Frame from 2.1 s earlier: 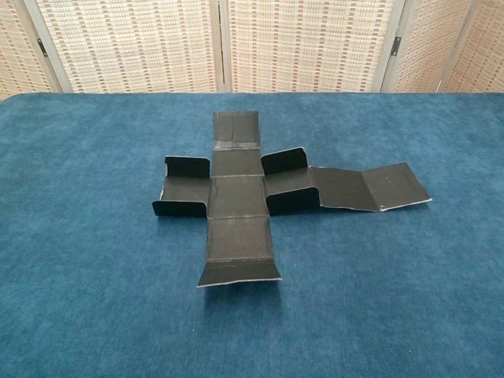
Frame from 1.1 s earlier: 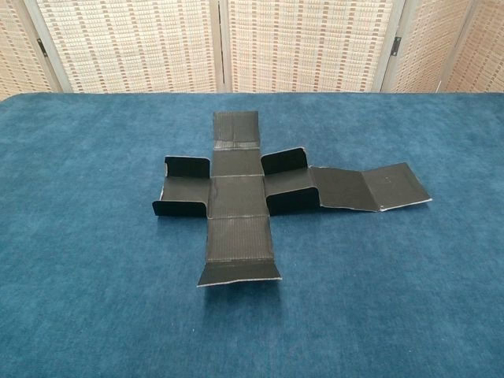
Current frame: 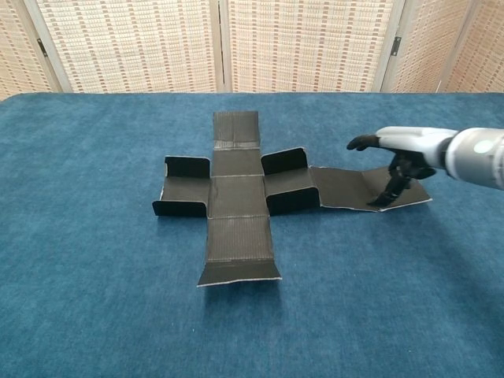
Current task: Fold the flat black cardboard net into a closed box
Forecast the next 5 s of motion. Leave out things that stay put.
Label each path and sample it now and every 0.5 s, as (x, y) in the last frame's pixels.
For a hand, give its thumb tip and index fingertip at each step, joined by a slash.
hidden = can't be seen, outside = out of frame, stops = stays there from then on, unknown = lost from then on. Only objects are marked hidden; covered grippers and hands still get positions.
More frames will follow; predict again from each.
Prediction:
black cardboard box: (266, 197) (266, 197) (266, 197) (262, 200) (254, 205) (242, 213) (238, 216) (239, 215) (228, 219) (228, 223) (225, 225)
left robot hand: outside outside outside outside outside (58, 199)/(86, 136) (104, 221)/(134, 149) (135, 224)/(161, 150) (151, 209)/(169, 127) (166, 229)/(190, 154) (174, 250)/(202, 178)
right robot hand: (368, 205)/(357, 150) (348, 216)/(339, 157) (339, 216)/(329, 161) (334, 216)/(325, 166) (324, 216)/(316, 169) (311, 218)/(302, 166) (310, 218)/(296, 163) (311, 217)/(293, 160) (302, 205)/(266, 150) (287, 196)/(233, 154) (276, 191)/(206, 160)

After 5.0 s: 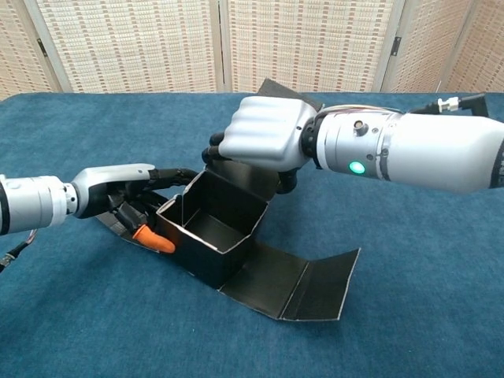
black cardboard box: (225, 225) (218, 221) (219, 223) (190, 182) (150, 121) (133, 85) (137, 81) (139, 103) (150, 113) (163, 144) (174, 186)
left robot hand: (174, 250)/(202, 178) (177, 259)/(203, 191) (180, 261)/(202, 198) (154, 216)/(175, 173) (117, 135)/(145, 128) (104, 88)/(135, 99) (108, 86)/(138, 95) (113, 124)/(137, 113) (128, 144)/(150, 117) (139, 179)/(161, 134) (154, 230)/(178, 171)
right robot hand: (276, 191)/(206, 160) (260, 188)/(184, 163) (252, 185)/(175, 156) (298, 132)/(236, 62) (374, 80)/(341, 2) (331, 69)/(304, 0) (237, 67)/(199, 0) (228, 54)/(184, 0) (202, 90)/(151, 0) (203, 142)/(130, 22) (216, 196)/(151, 119)

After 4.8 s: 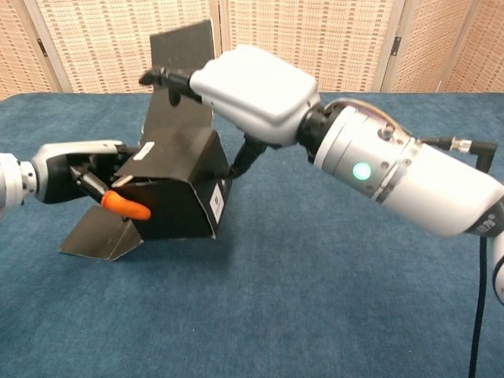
black cardboard box: (170, 172) (180, 206) (180, 212) (182, 214) (187, 215) (189, 217) (196, 218) (199, 218) (201, 218) (201, 216) (218, 211)
left robot hand: (150, 215)/(174, 159) (160, 252)/(184, 189) (160, 258)/(185, 195) (161, 261)/(187, 197) (163, 263)/(189, 197) (164, 265)/(191, 198) (168, 264)/(195, 197) (172, 262)/(198, 196) (175, 261)/(200, 196) (173, 257)/(197, 195) (173, 247)/(193, 187)
right robot hand: (215, 176)/(140, 82) (218, 225)/(168, 176) (220, 232)/(180, 197) (214, 234)/(187, 213) (223, 239)/(197, 220) (228, 244)/(200, 228) (235, 250)/(201, 224) (244, 257)/(204, 225) (250, 264)/(208, 230) (250, 260)/(210, 226) (259, 239)/(180, 180)

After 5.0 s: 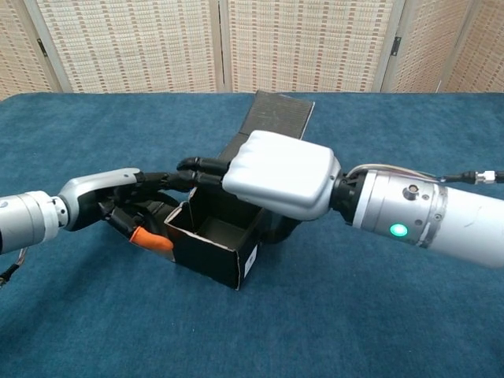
black cardboard box: (219, 211) (219, 209) (216, 204) (208, 199) (201, 197) (200, 197) (199, 183) (198, 129) (198, 90) (212, 118) (206, 146)
left robot hand: (172, 246)/(193, 187) (140, 217)/(154, 146) (122, 217)/(141, 142) (111, 218)/(132, 142) (109, 218)/(130, 144) (104, 216)/(125, 142) (93, 213)/(113, 149) (82, 211)/(97, 182) (114, 278)/(165, 217) (98, 194)/(137, 118) (122, 157)/(156, 88)
right robot hand: (260, 238)/(178, 177) (316, 232)/(266, 148) (291, 234)/(264, 165) (269, 232)/(258, 174) (259, 239)/(256, 183) (242, 253)/(247, 193) (217, 234)/(229, 179) (206, 164)/(224, 139) (212, 125)/(234, 103) (234, 155)/(251, 126) (227, 185)/(244, 147)

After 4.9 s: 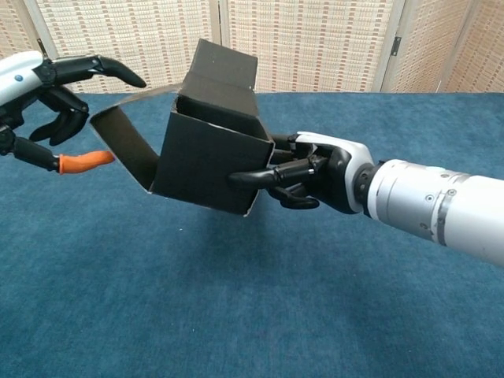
black cardboard box: (206, 142) (204, 159) (211, 179) (214, 194) (216, 203) (216, 209) (216, 211) (211, 203) (213, 187) (216, 182) (216, 183)
left robot hand: (113, 157)/(145, 86) (147, 159)/(185, 93) (161, 198)/(195, 153) (171, 229)/(203, 197) (174, 251)/(204, 215) (175, 263)/(201, 225) (177, 265)/(199, 231) (174, 256)/(194, 218) (157, 227)/(196, 175) (138, 212)/(180, 132) (129, 215)/(162, 129)
right robot hand: (228, 179)/(247, 143) (222, 203)/(238, 158) (232, 224)/(240, 172) (235, 243)/(239, 186) (237, 257)/(240, 196) (240, 265)/(242, 201) (240, 268)/(243, 203) (235, 261)/(239, 198) (232, 243)/(237, 185) (234, 244)/(240, 178) (245, 258)/(254, 183)

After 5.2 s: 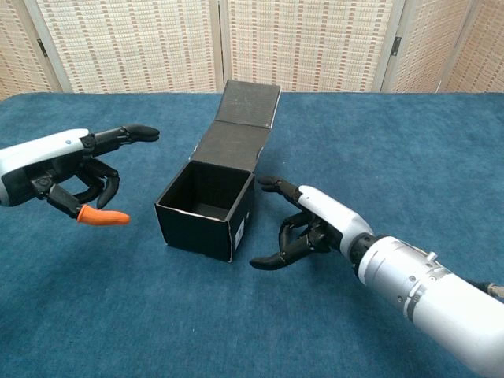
black cardboard box: (216, 184) (216, 184) (219, 186) (221, 187) (226, 183) (202, 156) (200, 169) (177, 209) (175, 211) (172, 210) (170, 209)
left robot hand: (129, 219)/(158, 138) (153, 227)/(175, 166) (179, 234)/(194, 174) (188, 235)/(202, 177) (202, 238)/(211, 182) (172, 220)/(183, 161) (168, 230)/(182, 163) (155, 227)/(171, 168) (149, 235)/(166, 170) (131, 244)/(158, 165) (126, 247)/(155, 168)
right robot hand: (250, 262)/(261, 188) (286, 208)/(288, 130) (302, 182)/(303, 108) (306, 183)/(306, 112) (326, 184)/(320, 139) (292, 170)/(296, 146) (201, 121)/(211, 103) (156, 150)/(167, 133) (175, 203)/(181, 165) (174, 208)/(179, 166) (165, 202)/(174, 161)

